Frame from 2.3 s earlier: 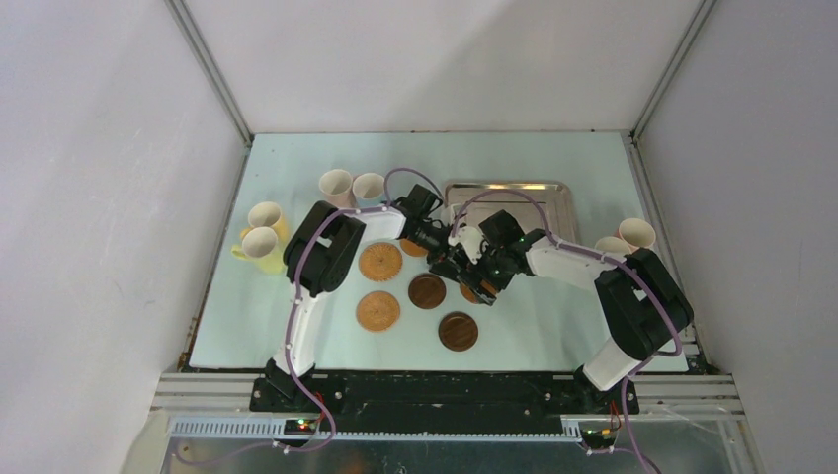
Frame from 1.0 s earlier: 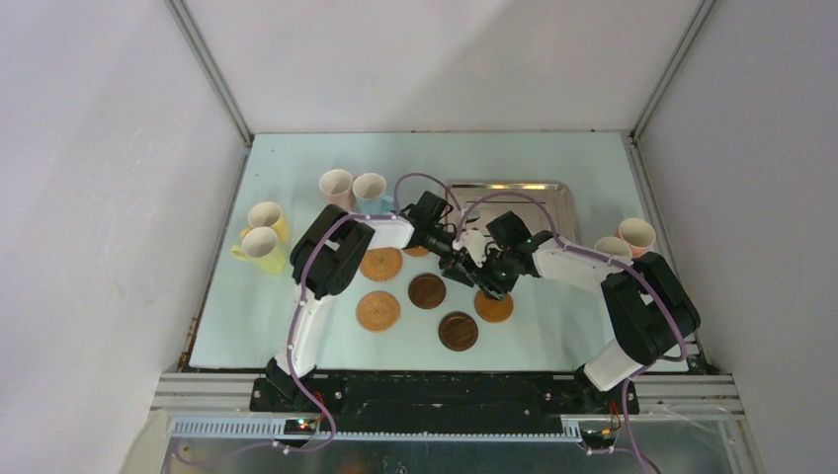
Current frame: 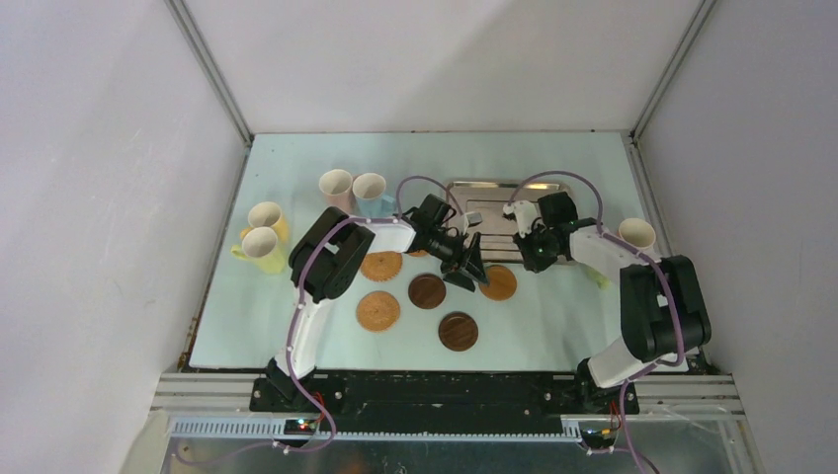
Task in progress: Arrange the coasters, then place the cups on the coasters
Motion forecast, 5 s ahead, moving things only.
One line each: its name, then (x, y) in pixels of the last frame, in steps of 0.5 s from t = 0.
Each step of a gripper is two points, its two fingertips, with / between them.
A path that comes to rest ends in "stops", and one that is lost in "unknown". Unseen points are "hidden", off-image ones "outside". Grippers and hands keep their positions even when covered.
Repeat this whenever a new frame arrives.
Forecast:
left gripper: (474, 291)/(488, 284) (475, 294)/(491, 288) (476, 296)/(492, 291) (475, 297)/(492, 292) (475, 297)/(492, 292) (475, 297)/(492, 292) (473, 295)/(492, 290) (472, 293)/(491, 287) (471, 290)/(491, 285) (471, 282)/(491, 277) (470, 274)/(491, 269)
right gripper: (524, 264)/(536, 272) (513, 268)/(523, 273) (504, 273)/(512, 275) (500, 283)/(515, 281) (498, 282)/(512, 281) (496, 282)/(509, 280) (497, 282)/(511, 281) (497, 283)/(512, 283) (497, 280)/(511, 280) (496, 274)/(509, 272) (494, 267)/(507, 265)

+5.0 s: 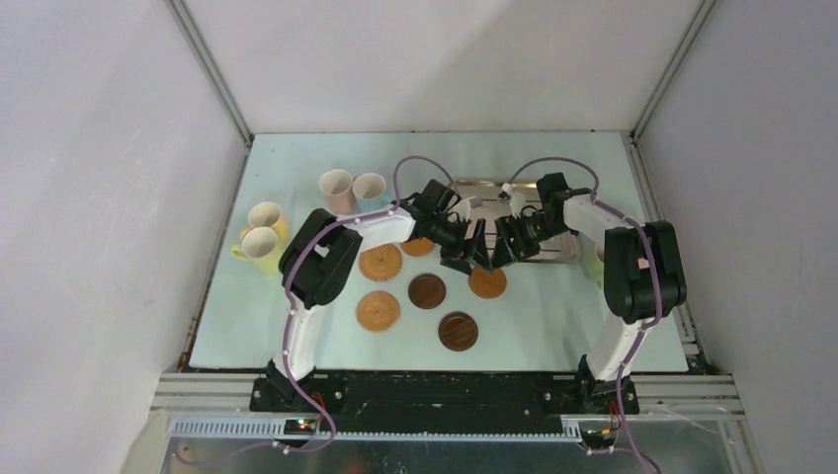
left gripper: (470, 274)/(491, 268) (467, 278)/(488, 272) (465, 284)/(486, 280) (467, 294)/(488, 291) (468, 301)/(489, 300) (471, 301)/(493, 300) (474, 301)/(496, 300) (470, 283)/(494, 282) (466, 262)/(492, 261) (462, 255)/(485, 256) (477, 278)/(498, 281)
right gripper: (494, 267)/(507, 264) (490, 270)/(504, 269) (488, 272)/(503, 272) (488, 272)/(502, 272) (488, 272)/(502, 271) (490, 269)/(505, 268) (492, 267)/(507, 264) (492, 258)/(509, 255) (492, 248)/(512, 245) (501, 251)/(520, 250) (505, 261)/(522, 265)

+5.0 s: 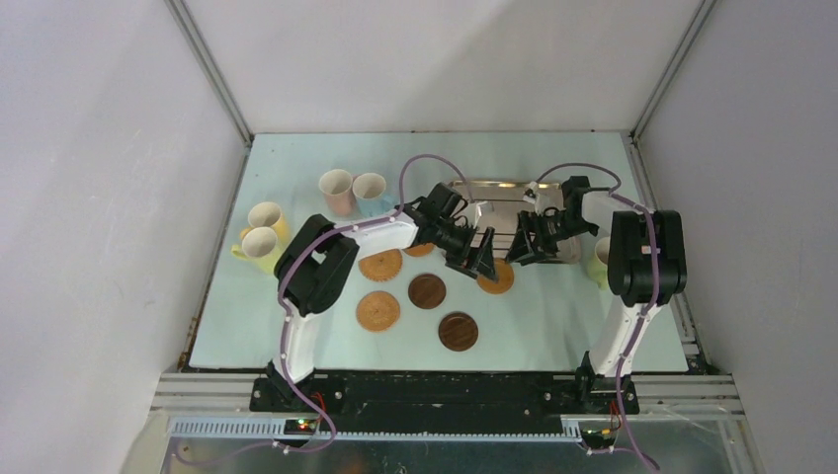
light wooden coaster: (495, 275) (496, 276) (496, 276) (496, 275) (490, 245) (483, 214) (473, 195) (465, 197) stops
left gripper: (477, 278)/(498, 280) (478, 285)/(500, 287) (479, 288)/(501, 291) (481, 289)/(503, 293) (440, 275)/(464, 278) (399, 260)/(423, 263) (369, 251)/(394, 253) (375, 265)/(398, 257) (412, 298)/(430, 271) (442, 346)/(465, 305) (441, 373)/(468, 331)
right gripper: (505, 261)/(522, 264) (504, 263)/(520, 269) (504, 264)/(517, 270) (503, 264)/(515, 270) (496, 237)/(506, 241) (489, 209)/(497, 212) (479, 189)/(490, 194) (468, 205)/(488, 211) (469, 264)/(490, 256) (472, 292)/(491, 282) (481, 283)/(499, 277)

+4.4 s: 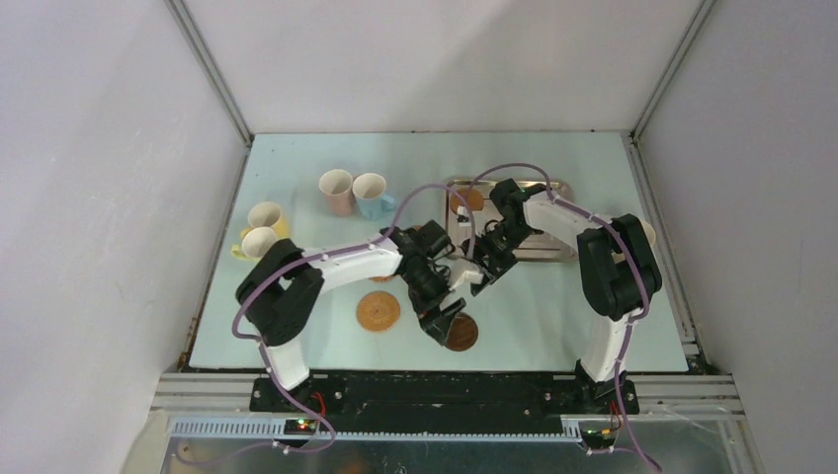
dark wooden coaster: (458, 331) (458, 332) (462, 329) (477, 298) (482, 287) (481, 287) stops
left gripper: (443, 343)/(465, 302) (442, 370)/(468, 328) (457, 371)/(485, 330) (470, 342)/(493, 303) (472, 335)/(491, 294) (478, 327)/(494, 285) (481, 326)/(497, 283) (484, 331)/(503, 288) (487, 327)/(505, 286) (475, 321)/(492, 283) (469, 323)/(476, 278)
right gripper: (471, 293)/(490, 283) (480, 284)/(498, 277) (487, 274)/(504, 271) (493, 265)/(509, 268) (488, 259)/(508, 267) (489, 257)/(505, 268) (487, 260)/(501, 271) (487, 257)/(501, 270) (492, 256)/(501, 271) (487, 264)/(493, 276) (481, 269)/(493, 275)

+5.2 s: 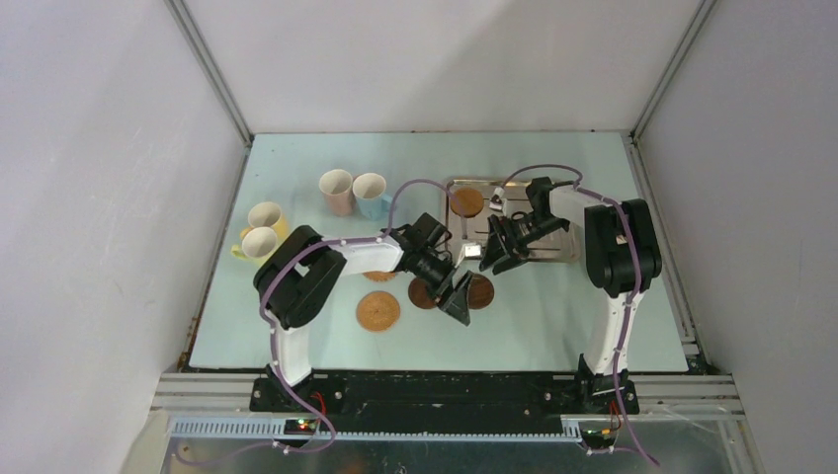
dark wooden coaster: (475, 291) (480, 290) (484, 289) (483, 289) (481, 289) (481, 289) (481, 289) (495, 264) (516, 214) (512, 200) (504, 203)
left gripper: (467, 325)/(471, 276) (466, 312)/(475, 287) (465, 300)/(478, 298) (465, 304)/(480, 300) (465, 307)/(483, 302) (464, 307)/(482, 301) (463, 307)/(480, 300) (436, 273)/(458, 271) (368, 244)/(397, 244) (329, 253)/(359, 253) (353, 266)/(376, 253)
right gripper: (479, 270)/(495, 274) (484, 271)/(501, 274) (488, 272)/(507, 275) (488, 274)/(503, 278) (487, 276)/(499, 281) (487, 277)/(497, 281) (486, 280)/(494, 284) (499, 259)/(505, 263) (519, 212)/(526, 216) (516, 196)/(529, 203) (503, 220)/(524, 223)

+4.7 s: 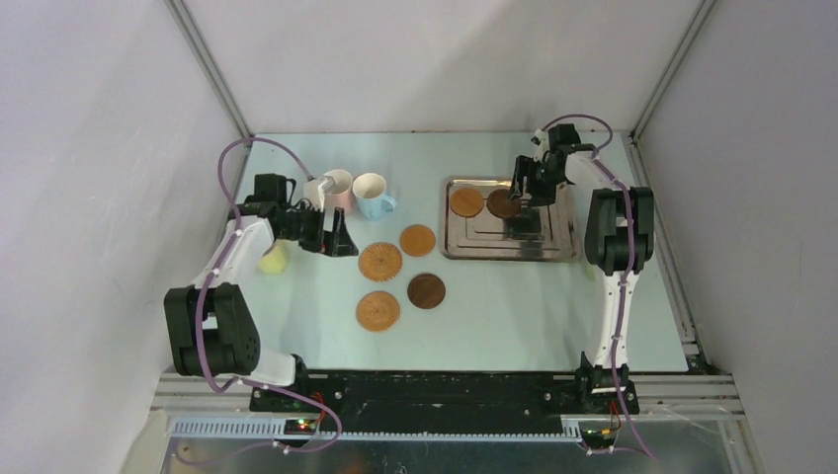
left gripper: (329, 255)/(357, 254) (376, 277)/(394, 252) (415, 299)/(424, 254) (425, 309)/(434, 259) (430, 308)/(436, 258) (429, 308)/(435, 259) (426, 310)/(433, 260) (431, 317)/(438, 266) stops
right gripper: (511, 198)/(529, 206) (495, 242)/(520, 241) (476, 276)/(505, 266) (452, 275)/(473, 273) (446, 273)/(466, 275) (442, 274)/(460, 279) (438, 276)/(454, 283) (440, 277)/(456, 285) stops

